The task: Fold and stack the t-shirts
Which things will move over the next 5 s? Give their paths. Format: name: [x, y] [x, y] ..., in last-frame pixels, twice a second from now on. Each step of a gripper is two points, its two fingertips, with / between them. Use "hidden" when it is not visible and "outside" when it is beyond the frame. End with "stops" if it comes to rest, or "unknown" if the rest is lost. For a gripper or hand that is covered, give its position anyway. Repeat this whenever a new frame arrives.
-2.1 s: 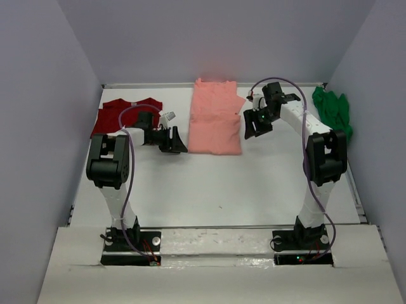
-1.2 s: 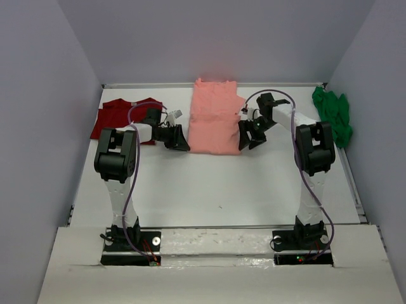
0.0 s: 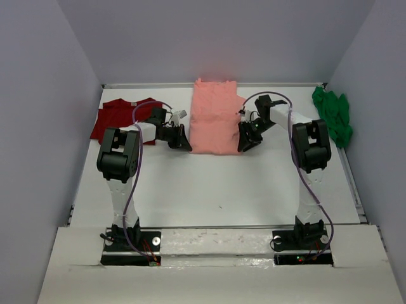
pink t-shirt: [215, 118] [215, 119] [216, 120] [217, 125] [217, 131] [217, 139] [219, 143] [220, 145] [220, 145] [219, 143] [218, 140]
robot's left gripper: [192, 149]/[192, 149] [192, 149]/[192, 149] [190, 150]/[190, 150] [188, 151]/[188, 151] [188, 157]/[188, 157] [190, 163]/[190, 163] [195, 166]/[195, 166] [197, 155]/[197, 155] [197, 150]/[197, 150] [195, 142]/[195, 142] [192, 133]/[192, 133]
robot's right gripper: [238, 151]/[242, 151] [235, 156]/[235, 156] [239, 160]/[239, 160] [243, 161]/[243, 161] [248, 163]/[248, 163] [253, 161]/[253, 161] [256, 155]/[256, 155] [256, 151]/[256, 151] [252, 143]/[252, 143] [247, 134]/[247, 134] [243, 125]/[243, 125]

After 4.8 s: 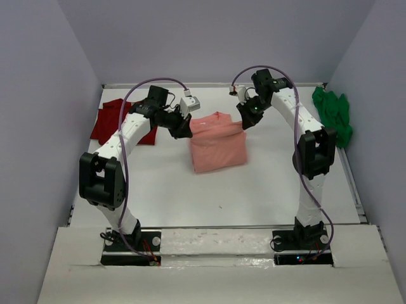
pink t-shirt: [218, 143] [216, 136] [215, 130] [213, 126] [211, 125] [211, 125] [211, 125] [211, 126] [217, 133] [229, 146] [229, 146]
robot's left gripper: [192, 135]/[192, 135] [193, 130]/[193, 130] [190, 121]/[190, 121] [187, 122]/[187, 122] [175, 115]/[189, 124] [139, 93]/[159, 101] [136, 113]/[156, 121] [134, 112]/[154, 121] [139, 115]/[158, 125] [147, 114]/[165, 126] [151, 114]/[169, 126]
robot's right gripper: [244, 128]/[244, 128] [241, 122]/[241, 122] [236, 110]/[236, 110] [228, 109]/[230, 107] [220, 109]/[230, 96] [233, 82]/[248, 66] [227, 115]/[227, 115] [220, 123]/[220, 123] [228, 139]/[228, 139] [238, 152]/[238, 152] [240, 139]/[240, 139]

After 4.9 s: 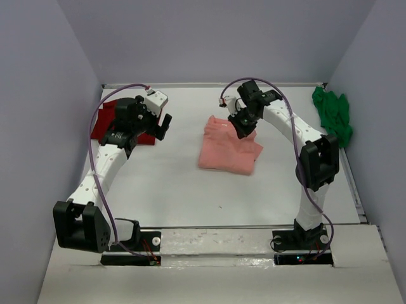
pink t-shirt: [229, 146] [229, 146] [232, 141] stops
robot's left gripper: [151, 114]/[169, 126] [151, 117]/[168, 129] [151, 117]/[168, 130] [152, 117]/[170, 129] [145, 117]/[164, 128] [143, 118]/[162, 128] [141, 118]/[160, 128] [141, 119]/[160, 129] [141, 118]/[160, 128] [138, 119]/[157, 128] [138, 117]/[157, 127]
robot's right gripper: [238, 138]/[238, 138] [243, 139]/[243, 139] [247, 132]/[247, 132] [235, 107]/[235, 107] [220, 119]/[220, 119] [212, 119]/[212, 119] [211, 130]/[211, 130] [218, 118]/[218, 118] [227, 123]/[227, 123] [222, 148]/[222, 147] [212, 164]/[212, 164]

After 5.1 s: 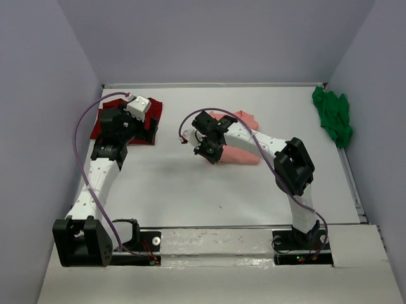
robot's left gripper: [137, 117]/[157, 127] [138, 118]/[157, 128] [138, 118]/[158, 128] [141, 118]/[160, 128] [141, 119]/[160, 129] [141, 118]/[160, 128] [141, 118]/[160, 128] [146, 122]/[164, 130] [165, 132]/[178, 134] [195, 156]/[201, 151] [208, 156]/[212, 148]
robot's right gripper: [212, 163]/[212, 163] [211, 157]/[211, 157] [208, 160]/[208, 160] [209, 152]/[212, 144] [212, 164]/[217, 151] [210, 172]/[214, 158] [210, 171]/[213, 161] [214, 161]/[214, 161] [223, 153]/[223, 153] [225, 151]/[225, 151] [226, 151]/[226, 151]

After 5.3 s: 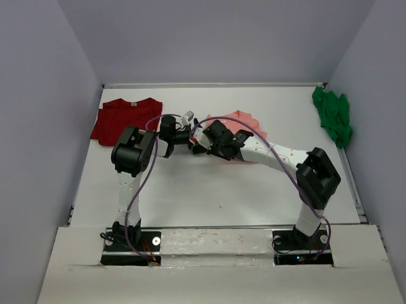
pink t-shirt: [235, 137] [235, 137] [235, 137] [237, 137] [238, 138] [239, 138] [227, 133] [183, 121] [165, 120] [151, 116] [144, 115]
robot's left gripper: [212, 148]/[216, 139] [218, 149]/[222, 139] [218, 144]/[222, 134] [221, 144]/[224, 136] [223, 144]/[223, 144] [224, 146]/[224, 146] [213, 139]/[213, 139] [167, 129]/[167, 129] [150, 116]/[151, 116] [140, 110]/[140, 110] [131, 108]/[131, 108]
robot's right gripper: [227, 150]/[227, 150] [227, 149]/[227, 149] [227, 149]/[227, 149] [227, 149]/[227, 149] [227, 150]/[227, 150] [220, 150]/[229, 129] [275, 127]/[293, 111] [276, 137]/[294, 122] [271, 141]/[289, 126] [266, 147]/[283, 133] [265, 148]/[281, 134]

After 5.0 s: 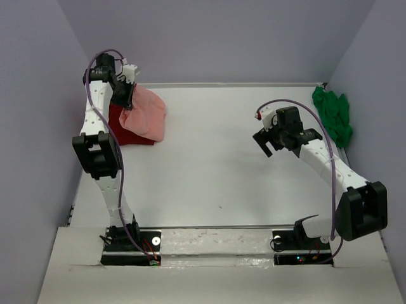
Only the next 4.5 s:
pink t-shirt: [144, 115] [135, 117] [130, 118] [125, 120] [122, 123] stops
red folded t-shirt: [127, 122] [122, 122] [119, 123] [117, 123] stops
robot's left gripper: [131, 108]/[131, 108] [118, 110]/[119, 110] [113, 113]/[114, 113] [105, 116]/[106, 116] [103, 120]/[104, 120] [100, 124]/[101, 124] [85, 119]/[102, 126] [70, 93]/[91, 100] [113, 126]/[113, 126] [116, 131]/[116, 131]
robot's right gripper: [265, 148]/[281, 134] [265, 149]/[281, 136] [265, 151]/[281, 137] [265, 152]/[280, 139] [266, 154]/[281, 141] [267, 156]/[282, 143] stops

